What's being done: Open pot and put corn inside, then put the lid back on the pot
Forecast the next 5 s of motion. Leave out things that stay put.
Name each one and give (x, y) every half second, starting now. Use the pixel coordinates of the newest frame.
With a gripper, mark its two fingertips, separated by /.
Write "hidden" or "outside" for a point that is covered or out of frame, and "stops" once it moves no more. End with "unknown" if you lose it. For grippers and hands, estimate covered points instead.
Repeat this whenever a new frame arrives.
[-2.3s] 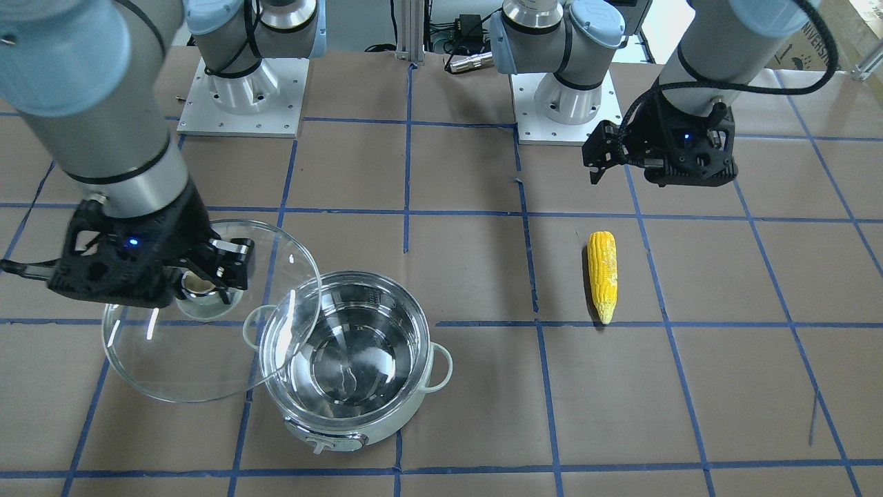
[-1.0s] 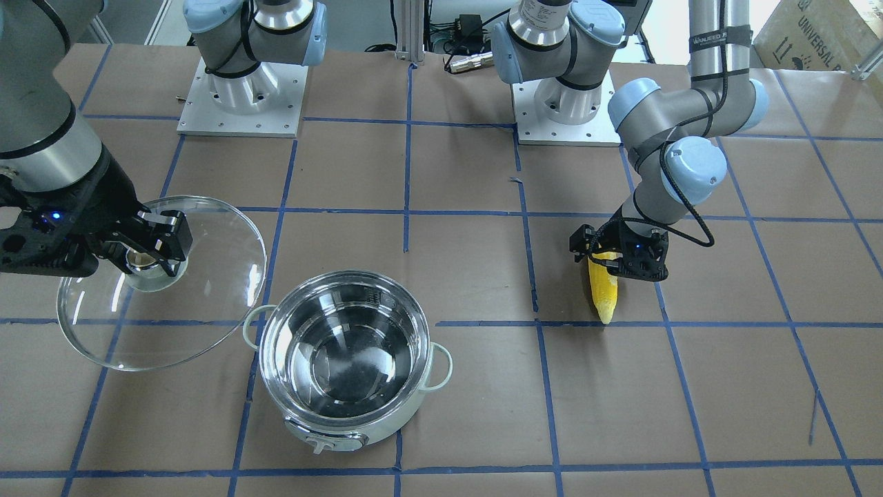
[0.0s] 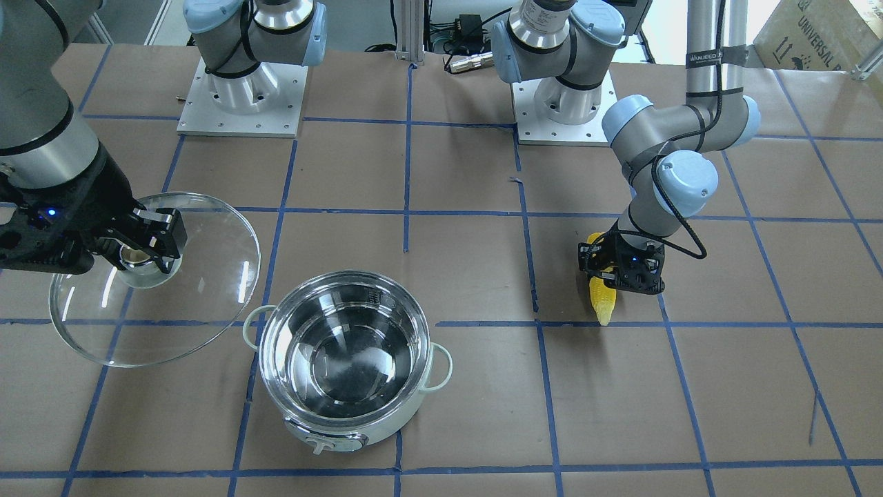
glass pot lid: (155, 279) (157, 279) (154, 278) (151, 278) (144, 276) (135, 274) (154, 274) (199, 275) (244, 277) (288, 296) (331, 333)
yellow corn cob: (602, 276) (579, 286) (514, 313) (444, 342) (403, 353) (374, 357) (358, 358) (355, 358) stops
robot's left gripper: (606, 279)/(588, 277) (587, 286)/(569, 285) (530, 295)/(509, 294) (423, 339)/(405, 339) (368, 366)/(350, 365) (372, 364)/(339, 363) (391, 355)/(329, 353) (447, 343)/(381, 338) (545, 301)/(477, 294) (609, 225)/(544, 218) (635, 203)/(568, 198)
robot's right gripper: (166, 269)/(125, 266) (168, 269)/(127, 266) (166, 269)/(126, 266) (160, 267)/(120, 263) (141, 266)/(101, 261) (141, 265)/(100, 260) (141, 264)/(100, 260) (180, 259)/(138, 256) (277, 264)/(236, 264) (329, 310)/(291, 312) (348, 330)/(312, 333)

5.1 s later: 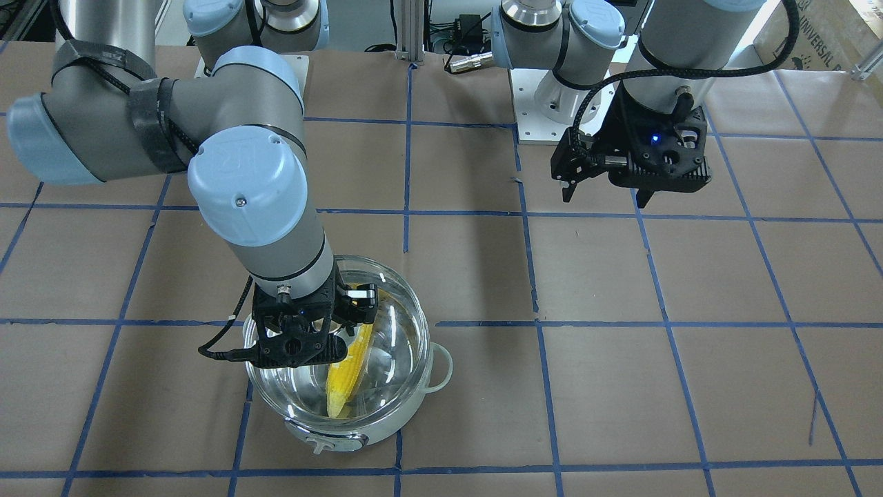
robot's left gripper: (636, 204)/(568, 199) (646, 205)/(575, 199) (658, 197)/(587, 192) stops
robot's right gripper: (349, 331)/(313, 334) (353, 340)/(317, 343) (352, 342)/(317, 345) (353, 347)/(318, 350) (358, 351)/(310, 355) (358, 351)/(309, 355) (360, 349)/(311, 353) (362, 346)/(315, 349) (356, 341)/(321, 343) (354, 335)/(319, 337) (367, 339)/(305, 342)

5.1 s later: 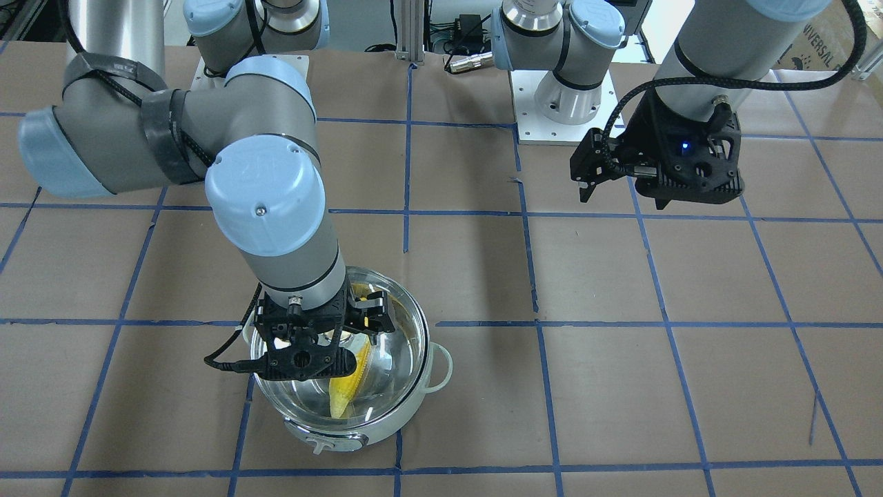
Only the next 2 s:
robot's right gripper: (368, 340)/(302, 344) (331, 335)/(254, 339) (211, 299)/(128, 299) (191, 257)/(116, 254) (200, 250)/(126, 247)

